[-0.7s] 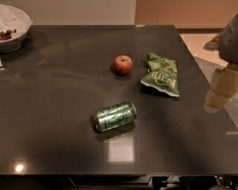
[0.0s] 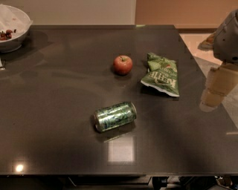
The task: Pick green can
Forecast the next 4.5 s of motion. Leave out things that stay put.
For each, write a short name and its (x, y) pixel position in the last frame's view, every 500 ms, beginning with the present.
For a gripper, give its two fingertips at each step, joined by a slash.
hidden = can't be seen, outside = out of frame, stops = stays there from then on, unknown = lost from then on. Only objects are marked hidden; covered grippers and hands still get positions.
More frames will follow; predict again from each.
green can: (115, 117) (115, 117) (115, 117) (115, 117) (115, 117) (115, 117) (115, 119) (115, 120) (116, 119) (119, 114)
robot gripper: (206, 109)/(199, 47) (186, 112)/(177, 51) (167, 114)/(156, 56) (151, 119)/(137, 62) (142, 129)/(124, 73) (134, 136)/(116, 84) (128, 135)/(114, 94) (123, 134)/(112, 105) (123, 131)/(113, 107) (125, 125)/(115, 101)

